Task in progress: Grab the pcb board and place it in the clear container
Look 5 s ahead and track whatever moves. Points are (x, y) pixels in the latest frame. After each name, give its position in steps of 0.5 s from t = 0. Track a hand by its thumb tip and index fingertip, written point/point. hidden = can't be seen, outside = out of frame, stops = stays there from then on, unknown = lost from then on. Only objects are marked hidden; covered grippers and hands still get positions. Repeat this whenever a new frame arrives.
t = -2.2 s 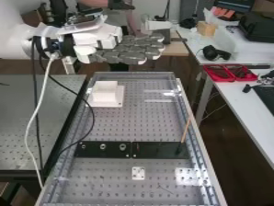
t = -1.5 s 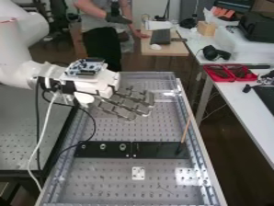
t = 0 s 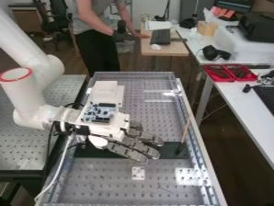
white and grey robot hand: (134, 140)/(142, 132) (135, 144)/(143, 138) (136, 146)/(144, 140) (137, 146)/(145, 141) (137, 147)/(146, 143) (137, 147)/(146, 144) stops

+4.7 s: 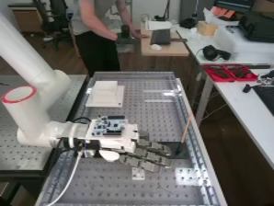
white and grey robot hand: (137, 147)/(144, 145) (137, 147)/(144, 145) (137, 147)/(144, 144) (137, 147)/(144, 144) (137, 140)/(145, 137) (136, 110)/(144, 107) (142, 78)/(150, 74) (151, 71)/(159, 67) (156, 78)/(163, 74) (158, 87)/(166, 83) (159, 88)/(174, 80)
human hand in dark glove on the left: (133, 44)/(138, 42) (133, 44)/(138, 42) (133, 44)/(138, 42) (133, 43)/(139, 42) (134, 37)/(139, 35) (134, 24)/(140, 22) (136, 18)/(142, 16) (139, 20)/(145, 18) (141, 24)/(147, 22) (143, 27)/(148, 25) (143, 27)/(150, 25)

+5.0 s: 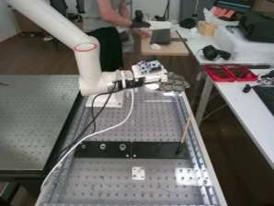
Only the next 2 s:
white and grey robot hand: (159, 88)/(174, 80) (160, 71)/(181, 60) (143, 43)/(173, 33) (129, 41)/(165, 31) (115, 39)/(157, 29)
human hand in dark glove on the left: (143, 27)/(150, 25) (136, 9)/(144, 7) outside outside outside
bare human hand on the right: (142, 37)/(150, 36) (151, 38)/(160, 36) outside outside outside

